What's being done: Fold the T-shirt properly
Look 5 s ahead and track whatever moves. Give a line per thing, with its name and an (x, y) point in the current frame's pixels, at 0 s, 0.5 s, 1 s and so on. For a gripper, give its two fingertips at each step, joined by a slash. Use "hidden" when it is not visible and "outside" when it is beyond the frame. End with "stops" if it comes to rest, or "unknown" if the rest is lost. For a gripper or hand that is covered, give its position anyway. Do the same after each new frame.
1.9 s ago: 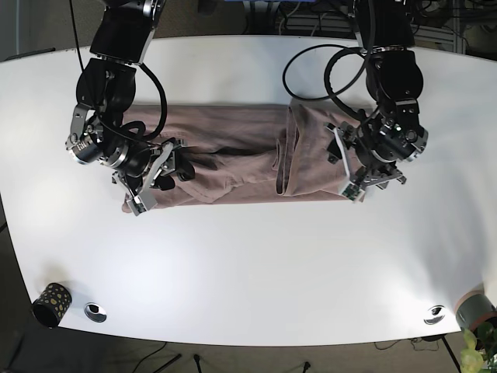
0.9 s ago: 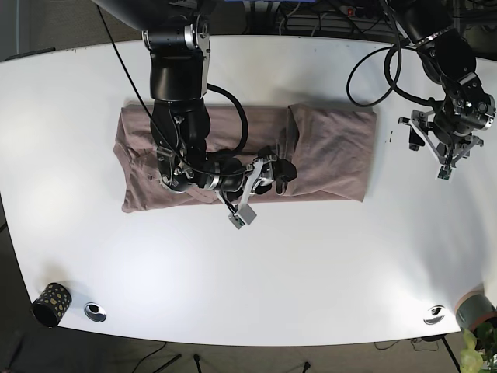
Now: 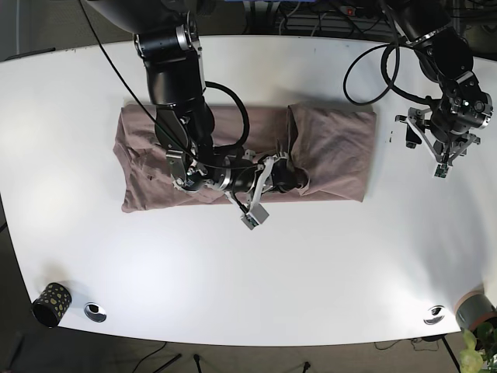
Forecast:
mauve T-shirt: (243, 155) (241, 156) (240, 157) (240, 156) (240, 156) (240, 156) (241, 156) (242, 156) (244, 156) (235, 162) (228, 167)
robot's left gripper: (435, 154)/(412, 148) (428, 156)/(405, 149) (425, 155)/(402, 148) (409, 165)/(386, 157) (383, 188)/(362, 179) (364, 173)/(362, 172) (363, 168)/(361, 167) (368, 171)/(365, 170) (367, 169)/(365, 168) (352, 168)/(350, 167) (296, 161)/(294, 160)
robot's right gripper: (289, 185)/(289, 186) (279, 195)/(278, 195) (277, 197)/(277, 198) (238, 211)/(221, 214) (152, 209)/(138, 208) (112, 168)/(99, 164) (138, 162)/(126, 158) (159, 174)/(147, 171) (163, 178)/(161, 178) (153, 187)/(150, 187) (200, 190)/(198, 191)

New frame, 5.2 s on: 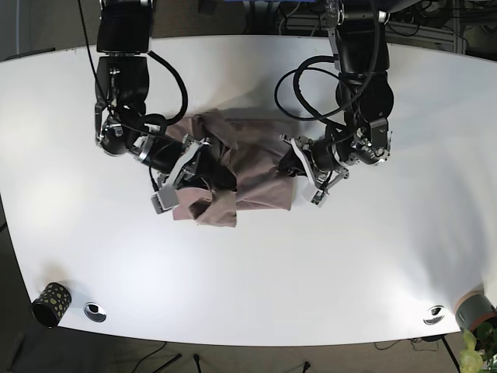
mauve T-shirt: (228, 167) (230, 165) (231, 163) (231, 162) (231, 162) (231, 162) (231, 161) (231, 161) (268, 162) (305, 162) (342, 163)
robot's left gripper: (289, 158)/(287, 157) (290, 158)/(288, 157) (287, 159)/(285, 158) (344, 176)/(342, 175) (367, 167)/(365, 166) (328, 180)/(326, 178) (246, 171)/(244, 168) (256, 146)/(254, 144) (302, 182)/(300, 180) (315, 211)/(313, 209) (325, 219)/(309, 205)
robot's right gripper: (227, 189)/(225, 190) (249, 185)/(245, 187) (268, 183)/(242, 199) (231, 153)/(213, 164) (278, 118)/(267, 127) (242, 162)/(229, 171) (195, 225)/(184, 228) (195, 206)/(187, 208) (198, 183)/(190, 186) (262, 145)/(255, 150) (299, 152)/(292, 159)

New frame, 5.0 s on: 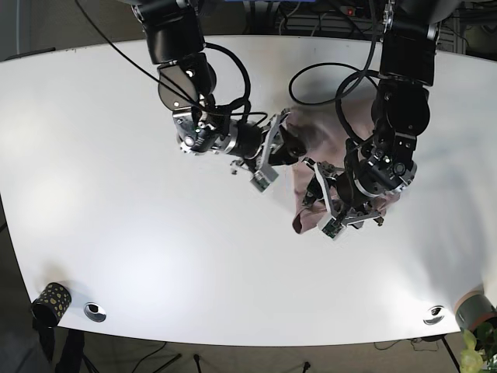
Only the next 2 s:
mauve T-shirt: (342, 163) (342, 163) (362, 165) (427, 163) (494, 151)
robot's left gripper: (325, 219)/(309, 205) (350, 205)/(320, 197) (357, 176)/(328, 171) (439, 167)/(415, 160) outside/(487, 143)
robot's right gripper: (299, 152)/(292, 159) (230, 176)/(222, 179) (220, 178)/(213, 181) (222, 177)/(214, 180) (220, 181)/(213, 184)

